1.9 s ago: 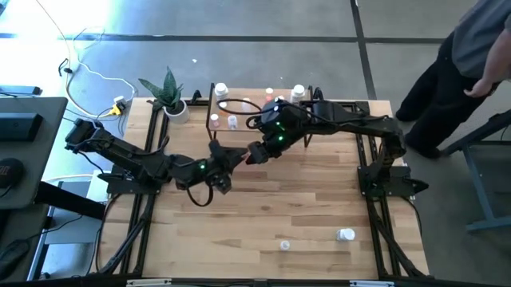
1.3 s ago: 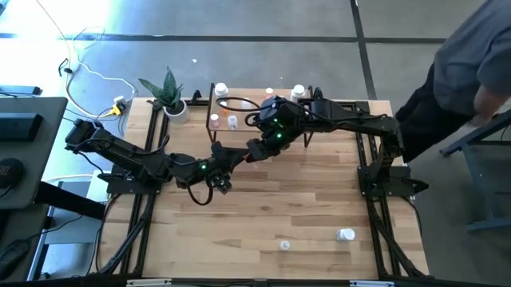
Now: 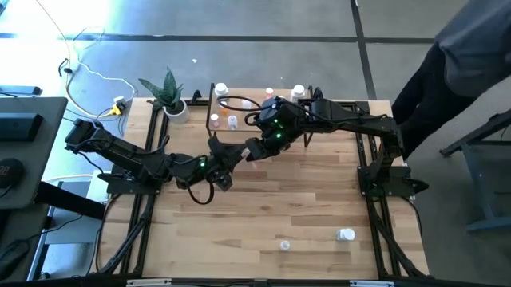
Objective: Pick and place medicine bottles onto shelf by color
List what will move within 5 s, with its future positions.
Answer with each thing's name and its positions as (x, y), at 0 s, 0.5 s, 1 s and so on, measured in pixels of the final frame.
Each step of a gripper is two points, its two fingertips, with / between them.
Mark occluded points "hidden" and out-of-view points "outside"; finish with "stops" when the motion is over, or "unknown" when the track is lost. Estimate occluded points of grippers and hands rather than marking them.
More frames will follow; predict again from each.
pink bottle with white cap: (247, 153) (248, 142) (253, 122) (265, 93) (280, 64) (285, 54) (274, 60) (264, 79) (258, 96) (262, 99) (266, 102)
robot's left gripper: (248, 146)/(248, 152) (240, 135)/(243, 143) (233, 126)/(239, 135) (242, 134)/(247, 144) (251, 142)/(253, 152) (245, 130)/(248, 140) (230, 108)/(235, 118) (224, 103)/(229, 112) (224, 104)/(229, 114) (219, 101)/(224, 110) (213, 97)/(219, 106)
robot's right gripper: (248, 160)/(251, 159) (248, 151)/(251, 150) (252, 125)/(256, 123) (265, 95)/(268, 93) (280, 65)/(283, 61) (283, 59)/(286, 54) (274, 62)/(277, 58) (259, 84)/(263, 80) (258, 98)/(261, 93) (262, 98)/(265, 94) (269, 104)/(272, 100)

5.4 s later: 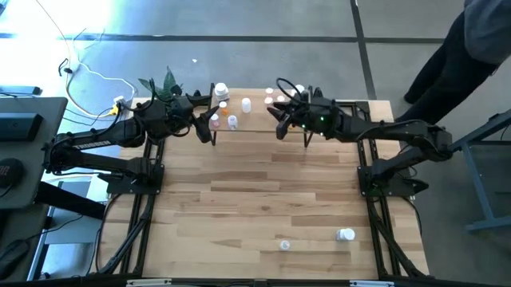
pink bottle with white cap: (270, 104) (267, 121) (254, 128) (251, 125) (252, 121) stops
robot's left gripper: (213, 97)/(219, 106) (213, 97)/(219, 106) (208, 92)/(215, 101) (202, 90)/(210, 99) (202, 91)/(210, 100) (202, 91)/(210, 100) (202, 91)/(210, 100) (202, 91)/(210, 100) (202, 91)/(210, 100) (206, 98)/(212, 107) (207, 105)/(213, 114)
robot's right gripper: (268, 107)/(270, 104) (267, 122)/(269, 118) (253, 130)/(256, 126) (244, 128)/(248, 126) (249, 122)/(253, 120) (251, 120)/(255, 119) (250, 121)/(255, 119) (249, 123)/(255, 121) (248, 129)/(255, 126) (252, 143)/(258, 139) (272, 153)/(278, 150)

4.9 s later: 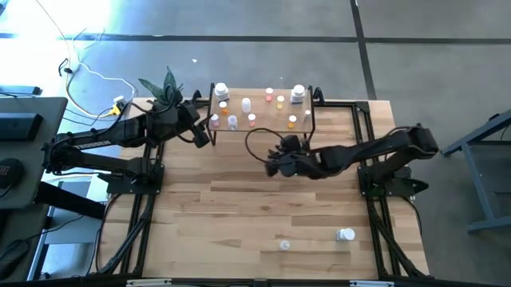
large white bottle: (345, 234) (345, 234) (345, 234) (345, 234) (345, 234) hidden hidden hidden (301, 206) (285, 178) (275, 132)
robot's right gripper: (268, 149)/(274, 146) (295, 172)/(300, 168) (325, 199)/(328, 192) (341, 218)/(346, 204) (350, 238)/(352, 224) (348, 239)/(351, 225) (346, 242)/(349, 228) (343, 238)/(345, 230) (315, 224)/(318, 218) (287, 184)/(291, 179) (277, 131)/(282, 126)

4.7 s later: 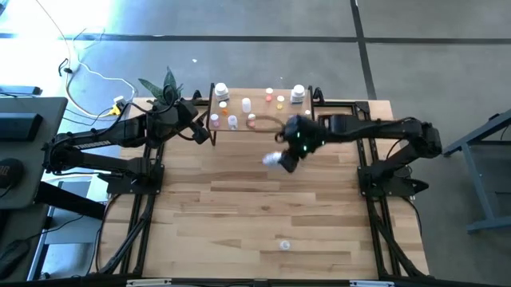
large white bottle: (274, 159) (275, 114) (278, 84) (280, 89) (274, 111) (274, 117) stops
robot's left gripper: (203, 101)/(209, 109) (200, 105)/(206, 114) (202, 107)/(208, 116) (201, 109)/(207, 117) (202, 110)/(208, 118) (202, 110)/(208, 118) (202, 110)/(208, 118) (202, 110)/(208, 119) (203, 110)/(209, 119) (203, 110)/(209, 119) (203, 123)/(208, 132)
robot's right gripper: (278, 163)/(282, 158) (280, 115)/(285, 110) (279, 80)/(284, 76) (281, 97)/(286, 92) (277, 115)/(280, 108) (279, 118)/(281, 111) (277, 120)/(280, 113) (277, 120)/(280, 112) (276, 117)/(280, 107) (279, 116)/(284, 106) (274, 142)/(276, 131)

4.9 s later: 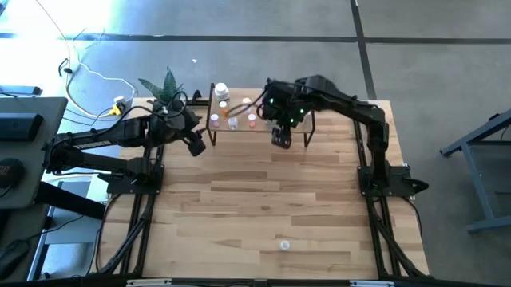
small white bottle: (284, 246) (284, 246) (284, 246) hidden hidden hidden hidden hidden hidden hidden (248, 132)
robot's left gripper: (203, 117)/(208, 126) (202, 143)/(205, 152) (200, 166)/(202, 175) (197, 177)/(198, 187) (196, 182)/(196, 192) (195, 183)/(195, 193) (196, 182)/(196, 192) (196, 181)/(196, 192) (196, 178)/(197, 188) (199, 157)/(202, 167) (195, 128)/(200, 137)
robot's right gripper: (274, 136)/(277, 124) (278, 174)/(279, 162) (283, 211)/(284, 198) (285, 236)/(287, 223) (283, 252)/(285, 238) (284, 252)/(286, 239) (283, 248)/(285, 240) (280, 247)/(282, 240) (259, 219)/(262, 212) (257, 173)/(260, 168) (251, 144)/(253, 139)

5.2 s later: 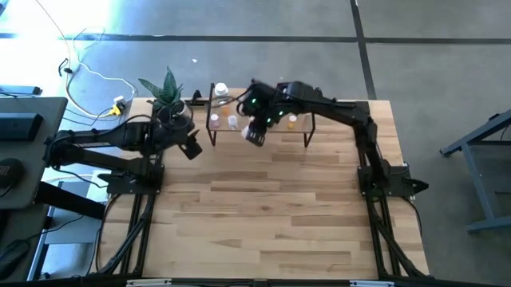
small white bottle: (248, 132) (269, 100) hidden hidden hidden hidden (297, 108) stops
robot's left gripper: (193, 122)/(199, 130) (196, 111)/(203, 119) (198, 109)/(205, 116) (201, 110)/(207, 118) (204, 112)/(210, 120) (204, 112)/(210, 120) (207, 118)/(213, 126) (199, 121)/(204, 129) (196, 136)/(199, 143) (202, 148)/(204, 156) (206, 157)/(206, 164)
robot's right gripper: (250, 132)/(252, 127) (270, 100)/(273, 95) (296, 95)/(300, 90) (300, 109)/(303, 105) (297, 108)/(300, 104) (295, 109)/(299, 105) (294, 111)/(300, 103) (292, 103)/(300, 95) (280, 93)/(288, 85) (291, 97)/(297, 89) (336, 85)/(342, 74)

